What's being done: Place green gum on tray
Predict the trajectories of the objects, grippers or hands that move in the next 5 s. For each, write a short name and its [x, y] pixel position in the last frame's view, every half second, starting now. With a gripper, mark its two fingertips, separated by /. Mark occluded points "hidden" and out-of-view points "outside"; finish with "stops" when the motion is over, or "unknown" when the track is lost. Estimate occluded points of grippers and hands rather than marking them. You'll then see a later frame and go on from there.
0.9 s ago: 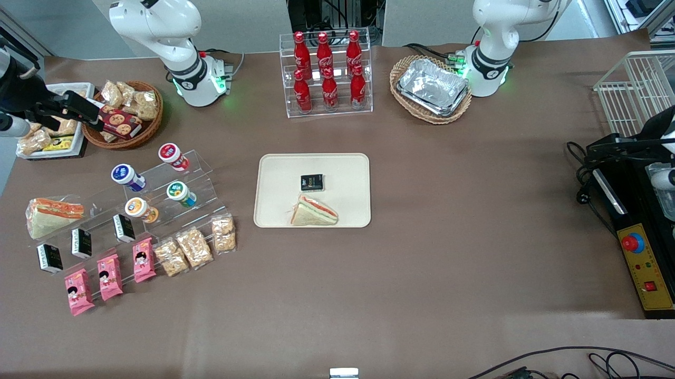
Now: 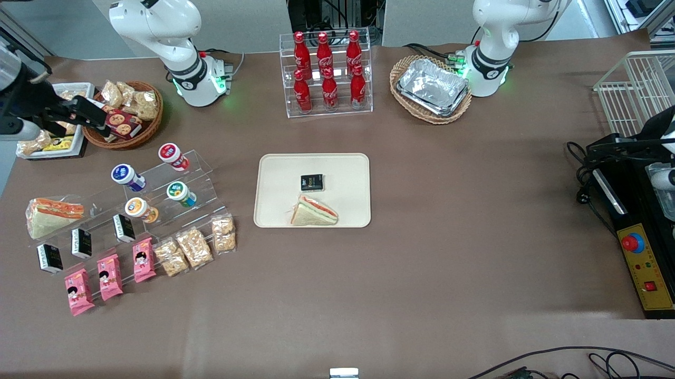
green-lidded gum bottle: [181, 194] [181, 194] [181, 194] [181, 194] [181, 194] [181, 194] [181, 194] [183, 195] [167, 190] [132, 168] [198, 133]
gripper: [68, 134]/[109, 133] [95, 154]/[134, 148] [126, 172]/[162, 164] [142, 178]/[175, 170] [151, 184]/[182, 177] [162, 191]/[191, 185] [169, 192]/[196, 187] [175, 193]/[192, 190] [157, 187]/[175, 184] [122, 165]/[145, 161] [189, 128]/[213, 127]

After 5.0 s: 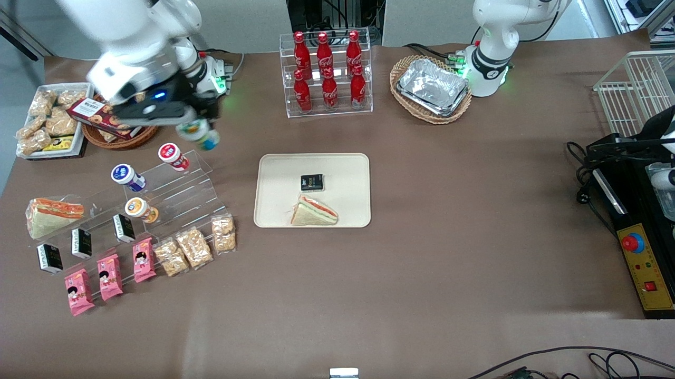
green-lidded gum bottle: [198, 133] [247, 136] [262, 149] [269, 161] [273, 164] [267, 171] [264, 175] stops
gripper: [189, 128]/[213, 127] [244, 125]/[265, 127] [259, 146]/[277, 148] [262, 157]/[278, 159] [267, 159]/[281, 161] [261, 166]/[276, 168] [255, 170]/[274, 173] [252, 169]/[276, 175] [243, 154]/[271, 162] [228, 120]/[265, 126] [133, 156]/[174, 152]

